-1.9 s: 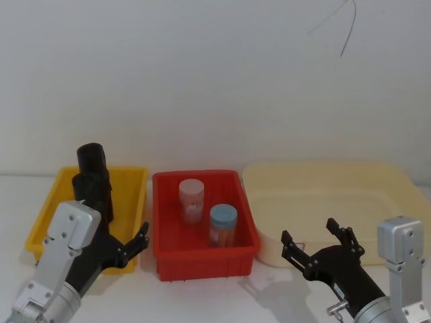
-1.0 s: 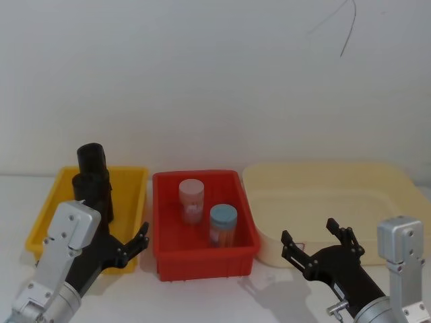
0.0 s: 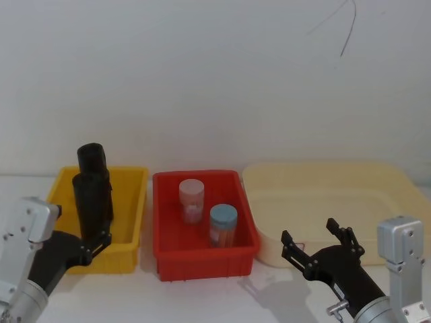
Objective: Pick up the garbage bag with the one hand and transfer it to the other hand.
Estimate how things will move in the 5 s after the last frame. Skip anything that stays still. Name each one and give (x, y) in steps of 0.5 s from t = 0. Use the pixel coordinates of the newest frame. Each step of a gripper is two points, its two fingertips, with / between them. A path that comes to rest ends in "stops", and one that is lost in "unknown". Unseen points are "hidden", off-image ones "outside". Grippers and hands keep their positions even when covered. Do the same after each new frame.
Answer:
black garbage bag roll: (92, 212) (94, 211) (95, 210) (95, 209) (95, 208) (93, 209) (90, 214) (92, 214) (98, 210) (105, 187) (123, 158)
robot's left gripper: (62, 207)/(108, 223) (66, 209)/(110, 221) (78, 200)/(121, 211) (79, 188)/(122, 198) (80, 184)/(122, 194) (72, 184)/(115, 193) (64, 184)/(107, 193) (72, 191)/(114, 201) (95, 190)/(123, 197) (104, 173)/(124, 179) (117, 127)/(138, 135)

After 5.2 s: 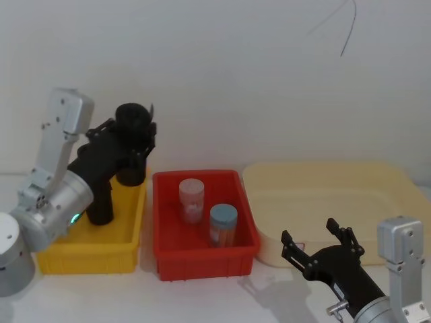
black garbage bag roll: (133, 145) (186, 147) (241, 173) (272, 192) (279, 197) (282, 198) (283, 199) (283, 199) (283, 199) (283, 197) (297, 192)
robot's left gripper: (133, 116)/(153, 126) (190, 117)/(209, 129) (252, 146)/(269, 158) (284, 164)/(301, 175) (290, 168)/(307, 180) (292, 169)/(308, 181) stops
robot's right gripper: (283, 237)/(326, 224) (283, 237)/(326, 224) (283, 237)/(326, 224) (283, 237)/(326, 224) (283, 237)/(326, 224) (273, 238)/(315, 220) (262, 239)/(304, 218) (260, 230)/(301, 210) (256, 215)/(295, 195) (261, 202)/(284, 192) (265, 198)/(284, 190)

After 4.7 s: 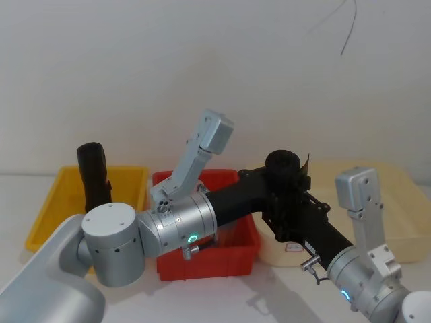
black garbage bag roll: (284, 196) (305, 189) (327, 183) (345, 182) (356, 190) (368, 199) (360, 215) (330, 237) stops
robot's left gripper: (293, 169)/(309, 181) (288, 166)/(315, 185) (284, 164)/(318, 188) (284, 164)/(318, 188) (284, 164)/(318, 188) (280, 162)/(314, 185) (251, 152)/(288, 174) (207, 142)/(247, 162) (156, 138)/(199, 155) (130, 136)/(174, 153) (122, 136)/(167, 152)
robot's right gripper: (262, 201)/(283, 192) (266, 197)/(286, 189) (290, 190)/(309, 183) (332, 179)/(350, 174) (358, 166)/(387, 160) (359, 152)/(399, 142) (328, 138)/(367, 123) (279, 155)/(315, 136) (244, 182)/(278, 162) (227, 195)/(260, 176) (219, 206)/(250, 189)

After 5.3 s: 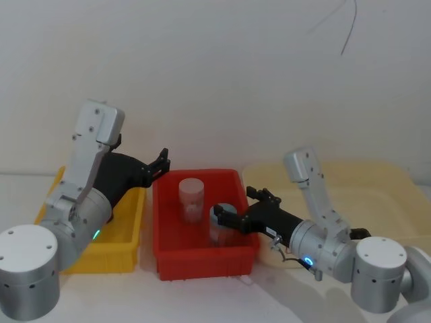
toothpick jar with blue lid: (223, 227) (223, 227) (223, 227) (223, 227) (221, 227) (219, 227) (222, 219) (239, 186) (270, 166) (303, 164) (310, 205)
robot's right gripper: (214, 211)/(245, 193) (211, 215)/(242, 198) (210, 220)/(240, 202) (205, 223)/(235, 205) (203, 225)/(233, 207) (207, 221)/(228, 209) (210, 216)/(229, 205) (222, 184)/(242, 172) (271, 135)/(293, 124) (300, 147)/(322, 137) (285, 177)/(316, 163)

